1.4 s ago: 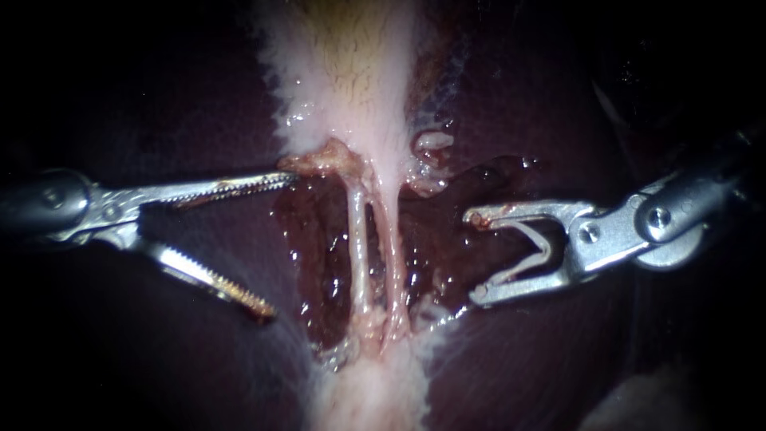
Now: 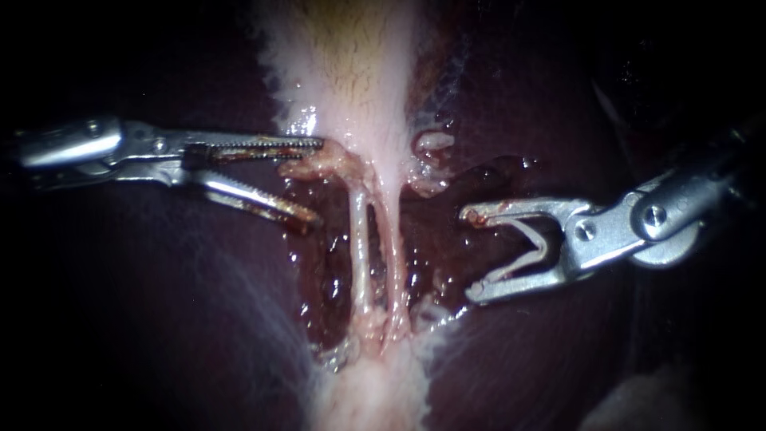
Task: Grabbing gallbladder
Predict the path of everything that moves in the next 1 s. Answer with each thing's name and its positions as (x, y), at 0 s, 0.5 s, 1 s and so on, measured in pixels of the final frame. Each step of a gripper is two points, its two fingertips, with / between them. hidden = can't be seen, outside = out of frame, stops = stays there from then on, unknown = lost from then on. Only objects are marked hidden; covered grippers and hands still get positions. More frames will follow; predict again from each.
pale gallbladder: (349, 74) (348, 71) (332, 62)
left gripper: (323, 144)/(318, 224) (326, 140)/(324, 157) (287, 120)/(284, 138)

